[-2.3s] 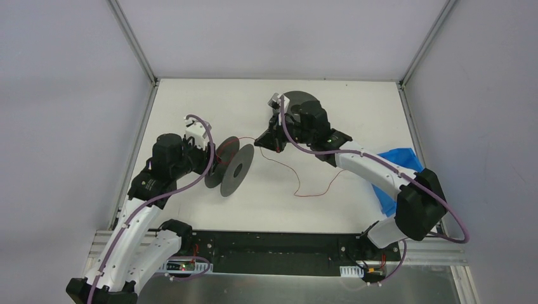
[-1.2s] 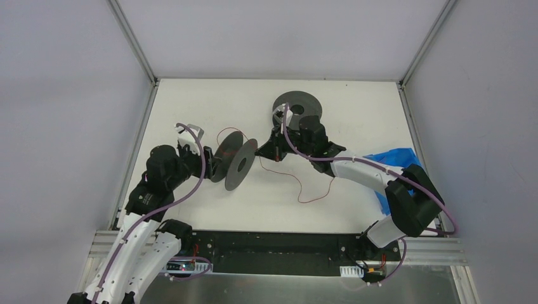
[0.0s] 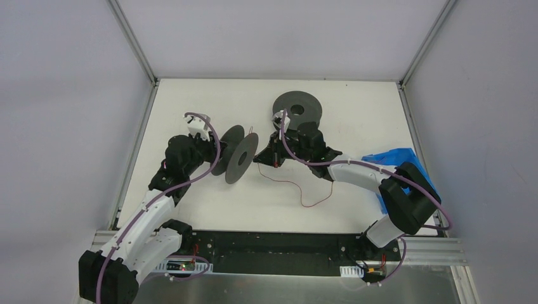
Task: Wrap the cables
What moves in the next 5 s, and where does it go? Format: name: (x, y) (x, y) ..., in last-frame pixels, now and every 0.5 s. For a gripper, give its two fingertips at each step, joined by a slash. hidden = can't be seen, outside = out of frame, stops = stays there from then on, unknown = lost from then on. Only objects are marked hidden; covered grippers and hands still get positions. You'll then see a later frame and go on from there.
thin red cable: (294, 183) (293, 181) (291, 186) (289, 187) (286, 189) (284, 190) (280, 191) (277, 192) (275, 193) (281, 188) (289, 181)
robot's right gripper: (253, 159)/(253, 159) (247, 159)/(247, 159) (241, 172)/(241, 172) (237, 174)/(237, 174) (235, 178)/(235, 178) (231, 177)/(231, 177) (226, 183)/(226, 183) (223, 184)/(223, 184) (220, 185)/(220, 185) (220, 184)/(220, 184) (248, 155)/(248, 155)

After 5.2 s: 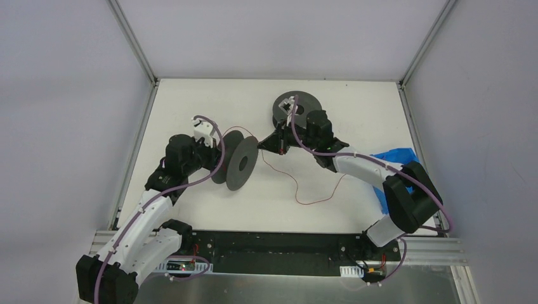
dark grey spool: (235, 160) (233, 164) (232, 165) (230, 166) (221, 154) (218, 153) (216, 148) (217, 151) (223, 165) (233, 176) (235, 168)
thin red cable: (293, 178) (294, 179) (292, 181) (291, 183) (287, 178) (280, 175) (269, 193) (260, 194) (258, 171) (264, 154) (278, 165)
robot's left gripper: (222, 151)/(223, 151) (218, 159)/(219, 159) (219, 149)/(219, 149) (218, 149)/(219, 149) (206, 140)/(206, 140) (203, 140)/(203, 140) (198, 137)/(198, 137) (199, 140)/(200, 140) (210, 152)/(211, 152) (225, 160)/(226, 160) (223, 151)/(223, 151)
robot's right gripper: (258, 145)/(258, 145) (274, 150)/(274, 150) (269, 161)/(270, 160) (265, 172)/(269, 165) (275, 166)/(283, 163) (275, 188)/(283, 185) (276, 199)/(276, 199) (251, 201)/(251, 201) (229, 162)/(229, 162) (240, 137)/(240, 137) (267, 155)/(267, 155)

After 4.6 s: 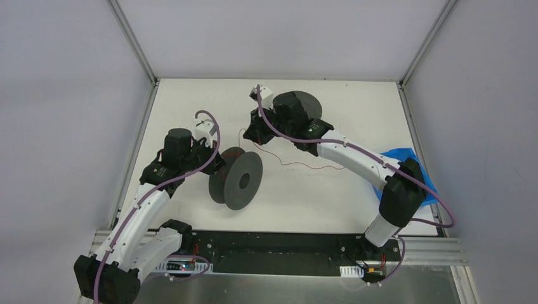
dark grey spool: (235, 178) (235, 166) (232, 164) (226, 151) (216, 139) (214, 141) (215, 147) (222, 160) (229, 173) (231, 162) (230, 153)
thin red cable: (266, 151) (281, 169) (271, 165) (264, 172) (256, 177) (249, 179) (246, 175) (249, 161) (251, 148) (257, 151) (259, 155)
robot's left gripper: (226, 161)/(226, 161) (223, 149)/(223, 149) (220, 149)/(220, 149) (208, 140)/(209, 140) (197, 134)/(197, 134) (190, 132)/(190, 132) (202, 142)/(202, 142) (210, 152)/(210, 152) (218, 157)/(218, 157) (219, 148)/(219, 148) (211, 138)/(212, 138)
robot's right gripper: (245, 136)/(245, 136) (269, 161)/(269, 161) (267, 176)/(268, 175) (261, 193)/(261, 192) (252, 205)/(253, 204) (255, 219)/(255, 219) (230, 173)/(230, 173) (230, 152)/(230, 152) (244, 137)/(244, 137) (265, 154)/(265, 154) (268, 166)/(268, 166)

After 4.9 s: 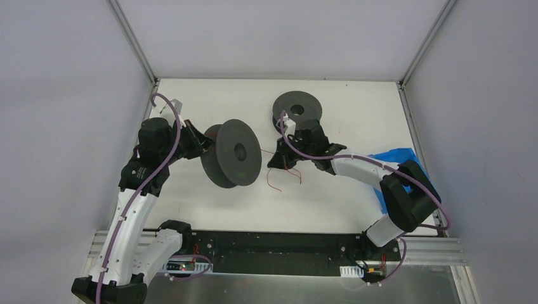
dark grey spool: (231, 154) (218, 147) (211, 145) (211, 148) (217, 161) (220, 170) (224, 173) (232, 172) (236, 169) (236, 160) (234, 146)
thin red cable: (261, 155) (245, 155) (237, 158) (230, 165) (221, 166) (225, 168) (230, 166) (238, 165) (242, 164) (240, 160) (238, 153)
robot's left gripper: (212, 139)/(213, 138) (196, 138)/(197, 138) (189, 137)/(190, 136) (189, 138)/(189, 138) (206, 146)/(206, 146) (210, 152)/(211, 152) (216, 154)/(216, 154) (224, 154)/(224, 155) (221, 150)/(222, 150) (219, 142)/(220, 142) (215, 134)/(215, 133)
robot's right gripper: (268, 165)/(268, 165) (269, 181)/(269, 181) (268, 201)/(268, 201) (251, 210)/(251, 210) (236, 172)/(236, 172) (232, 172)/(232, 172) (236, 150)/(236, 150) (265, 154)/(265, 154) (278, 167)/(278, 167) (275, 169)/(275, 169) (260, 181)/(261, 181)

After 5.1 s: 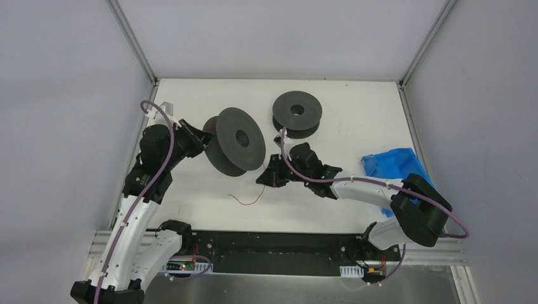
dark grey spool: (234, 142) (232, 138) (232, 137) (231, 140) (232, 140) (230, 143) (236, 143) (240, 148) stops
robot's left gripper: (212, 133)/(213, 133) (210, 132)/(210, 132) (210, 132)/(210, 132) (210, 134)/(210, 134) (212, 137)/(212, 137) (211, 138)/(211, 138) (216, 125)/(216, 125) (222, 131)/(222, 131) (224, 132)/(224, 132) stops
robot's right gripper: (257, 181)/(257, 181) (243, 175)/(244, 175) (237, 173)/(238, 173) (228, 164)/(229, 164) (225, 160)/(226, 160) (246, 170)/(249, 166) (282, 164)/(286, 156) (280, 170)/(281, 160) (276, 182)/(275, 172) (271, 178)/(270, 174) (269, 178)/(269, 178)

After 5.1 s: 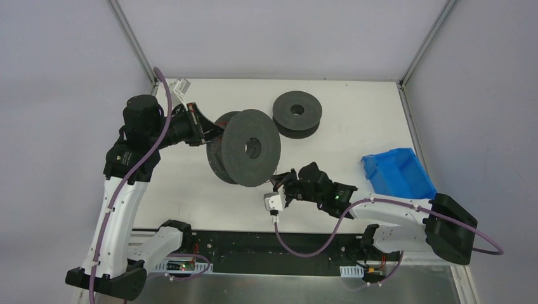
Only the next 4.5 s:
dark grey spool: (244, 148) (241, 144) (239, 143) (237, 141) (236, 148) (236, 150) (236, 152) (235, 150) (232, 144) (231, 144)
thin red cable: (241, 149) (236, 147) (232, 147) (230, 146) (231, 151) (231, 153) (232, 154) (231, 153) (228, 149) (227, 149)
robot's left gripper: (226, 129)/(226, 129) (222, 130)/(223, 130) (217, 133)/(218, 132) (217, 137)/(218, 136) (219, 144)/(219, 144) (218, 150)/(218, 150) (218, 150)/(218, 150) (216, 149)/(217, 149) (213, 147)/(214, 146) (212, 145)/(213, 144)
robot's right gripper: (269, 178)/(269, 178) (252, 180)/(252, 180) (229, 163)/(229, 163) (225, 153)/(225, 153) (220, 151)/(220, 151) (221, 154)/(222, 154) (222, 156)/(224, 155) (226, 159)/(229, 158) (232, 161)/(236, 159) (234, 161)/(241, 157)

